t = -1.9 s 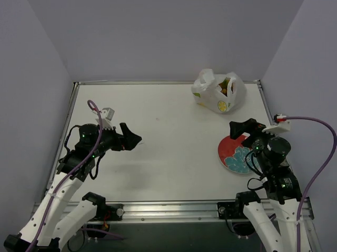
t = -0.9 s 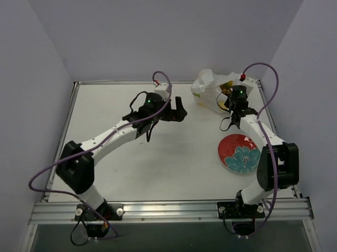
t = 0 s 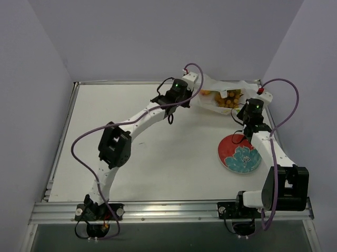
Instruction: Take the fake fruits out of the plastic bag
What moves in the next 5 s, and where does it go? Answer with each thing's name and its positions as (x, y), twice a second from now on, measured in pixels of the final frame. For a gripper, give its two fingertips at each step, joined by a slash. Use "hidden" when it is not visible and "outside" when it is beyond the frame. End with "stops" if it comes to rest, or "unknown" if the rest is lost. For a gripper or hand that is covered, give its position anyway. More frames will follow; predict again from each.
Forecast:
white plastic bag: (225, 96) (216, 106) (207, 116) (209, 119) (210, 120) (214, 119) (212, 121) (214, 119) (214, 119) (213, 119) (212, 116)
bunch of yellow-brown longans: (229, 99) (224, 109) (219, 118) hidden (217, 123) (216, 120) (216, 119) (212, 119) (212, 119) (212, 119) (214, 117)
robot's left gripper: (193, 97)/(193, 97) (201, 138)/(201, 138) (193, 138)/(193, 138) (193, 135)/(197, 136) (181, 136)/(196, 142) (190, 120)/(206, 131) (196, 121)/(201, 125) (189, 115)/(189, 115) (196, 116)/(196, 116) (195, 120)/(195, 120) (195, 120)/(195, 120)
robot's right gripper: (243, 110)/(243, 110) (247, 117)/(248, 118) (237, 108)/(245, 111) (211, 120)/(217, 121) (211, 113)/(214, 114) (212, 102)/(212, 102) (210, 95)/(210, 95) (206, 105)/(219, 106) (206, 119)/(217, 122) (205, 115)/(211, 116) (210, 106)/(212, 106)

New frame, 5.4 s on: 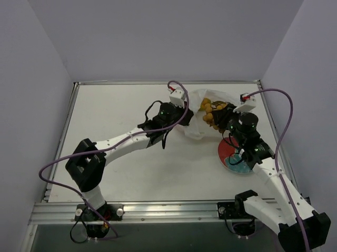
white plastic bag: (211, 114) (210, 112) (212, 110) (214, 105) (214, 104) (218, 110) (216, 116) (206, 121) (202, 117) (200, 115) (203, 113)
bunch of yellow-brown longans: (216, 115) (231, 132) (229, 138) (230, 140) (235, 146) (238, 152) (240, 157) stops
round orange-yellow peach: hidden hidden hidden hidden hidden hidden hidden hidden (184, 115) (184, 116) (189, 120)
green starfruit: hidden hidden hidden hidden hidden hidden (198, 114) hidden hidden hidden (186, 108)
yellow-green mango: (205, 104) (203, 105) (205, 105) (207, 103) (206, 102) (207, 104) (207, 106) hidden hidden hidden (197, 107)
robot's left gripper: (194, 111)/(194, 111) (194, 104)/(194, 104) (197, 100)/(197, 100) (202, 80)/(202, 80) (198, 97)/(198, 97) (194, 110)/(194, 110) (190, 120)/(190, 120) (183, 125)/(183, 125) (179, 124)/(179, 124) (177, 124)/(177, 124) (179, 119)/(179, 119)
robot's right gripper: (213, 111)/(216, 112) (229, 132)/(232, 133) (231, 138)/(233, 139) (221, 137)/(223, 137) (231, 142)/(233, 144) (230, 136)/(243, 147) (213, 124)/(214, 124) (191, 123)/(200, 125) (178, 113)/(192, 115) (174, 111)/(185, 112) (180, 112)/(192, 112)

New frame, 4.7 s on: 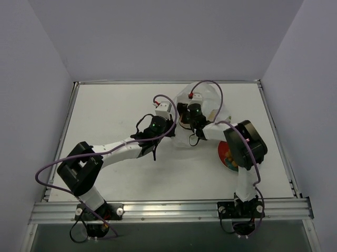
bunch of yellow-brown longans: (240, 158) (240, 158) (240, 158) (240, 158) (243, 156) (248, 154) (250, 152) stops
round orange-yellow peach: (185, 117) (192, 122) (223, 128) (237, 134) (214, 151) hidden hidden hidden hidden (230, 140) (230, 140)
robot's left gripper: (177, 124)/(177, 124) (177, 113)/(177, 113) (178, 110)/(178, 110) (180, 113)/(180, 113) (180, 112)/(180, 112) (180, 112)/(180, 112) (181, 113)/(181, 113) (181, 113)/(181, 113) (182, 113)/(182, 113) (182, 114)/(182, 114) (176, 119)/(176, 119)
robot's right gripper: (175, 114)/(187, 114) (183, 118)/(196, 119) (210, 119)/(224, 122) (230, 128)/(243, 135) (206, 148)/(219, 153) (216, 148)/(228, 155) (220, 148)/(233, 156) (216, 141)/(232, 151) (213, 131)/(229, 139) (197, 124)/(197, 124) (193, 120)/(196, 120)

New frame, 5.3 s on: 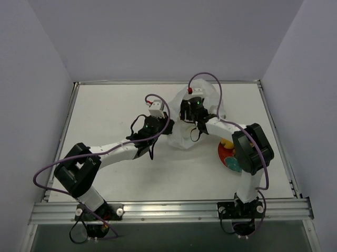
green starfruit: hidden hidden (183, 107) (184, 106) (185, 109) (186, 119) (183, 115) (181, 114) (180, 114) (181, 113) (191, 118)
robot's left gripper: (175, 120)/(175, 120) (175, 122)/(175, 122) (175, 121)/(175, 121) (175, 119)/(175, 119) (175, 118)/(175, 118) (177, 115)/(177, 115) (179, 112)/(179, 112) (169, 126)/(169, 126) (169, 124)/(169, 124) (171, 120)/(171, 120) (171, 120)/(171, 120)
robot's right gripper: (184, 112)/(195, 111) (180, 110)/(195, 107) (178, 106)/(193, 103) (180, 104)/(187, 103) (183, 112)/(190, 111) (191, 118)/(193, 118) (201, 132)/(203, 132) (182, 122)/(186, 122) (178, 110)/(191, 108) (173, 116)/(185, 110) (179, 120)/(186, 117)

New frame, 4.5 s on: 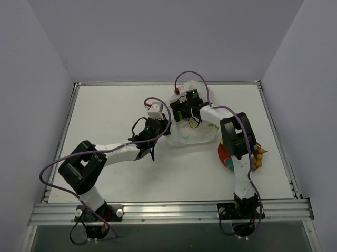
white plastic bag: (193, 114) (194, 113) (195, 111) (196, 110) (197, 110) (197, 110) (197, 110) (197, 110) (195, 109) (194, 106) (192, 109)
green starfruit: (181, 113) (190, 118) (200, 123) (212, 138) hidden hidden hidden (231, 157) stops
robot's left gripper: (171, 120)/(171, 120) (171, 119)/(171, 119) (173, 115)/(173, 115) (175, 113)/(175, 113) (176, 113)/(176, 113) (176, 113)/(176, 113) (175, 114)/(175, 114) (177, 114)/(177, 114) (177, 114)/(177, 114) (176, 107)/(176, 107) (172, 120)/(172, 120)
robot's right gripper: (174, 116)/(184, 111) (179, 120)/(186, 117) (188, 127)/(197, 126) (209, 149)/(217, 153) (214, 158)/(222, 163) (218, 156)/(230, 166) (216, 143)/(221, 146) (185, 120)/(187, 120) (186, 103)/(199, 99) (194, 95)/(199, 94) (196, 86)/(196, 86)

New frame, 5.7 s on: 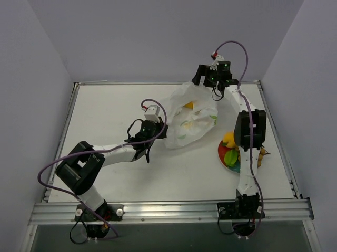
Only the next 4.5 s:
white plastic bag: (189, 116) (187, 116) (185, 109) (189, 114) (184, 118) (184, 121) stops
yellow-green mango: (189, 105) (184, 106) (177, 122) (172, 130) (169, 132) (164, 134) (162, 132) (164, 126) (190, 129) hidden
robot's left gripper: (168, 125)/(168, 125) (169, 124)/(169, 124) (169, 121)/(169, 121) (170, 123)/(170, 123) (160, 130)/(160, 130) (155, 133)/(155, 133) (154, 133)/(154, 133) (155, 134)/(155, 134) (160, 128)/(160, 128) (160, 130)/(160, 130)
robot's right gripper: (192, 79)/(205, 80) (185, 86)/(185, 86) (186, 61)/(186, 61) (192, 84)/(206, 85) (167, 121)/(168, 121) (158, 134)/(167, 130) (154, 131)/(165, 127) (159, 129)/(170, 126) (201, 144)/(213, 147) (216, 153)/(227, 158)

